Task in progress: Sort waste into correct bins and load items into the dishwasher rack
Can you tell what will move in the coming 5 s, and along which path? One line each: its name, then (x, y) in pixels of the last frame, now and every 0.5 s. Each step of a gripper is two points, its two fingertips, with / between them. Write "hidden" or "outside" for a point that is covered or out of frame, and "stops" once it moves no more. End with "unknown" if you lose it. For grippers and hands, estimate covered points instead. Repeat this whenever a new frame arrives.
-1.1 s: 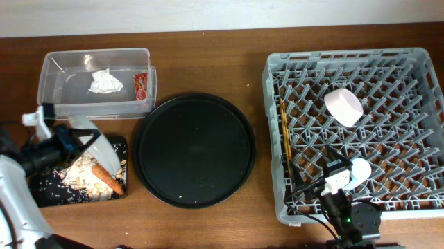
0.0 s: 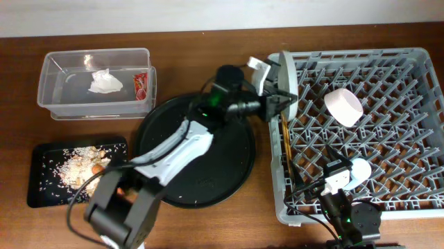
grey plate: (289, 85) (289, 96) stops
robot's left gripper: (297, 96)/(297, 96) (271, 104)/(293, 110) (187, 99)/(224, 113) (132, 109)/(177, 120) (116, 148)/(158, 151) (124, 157)/(163, 160) stops

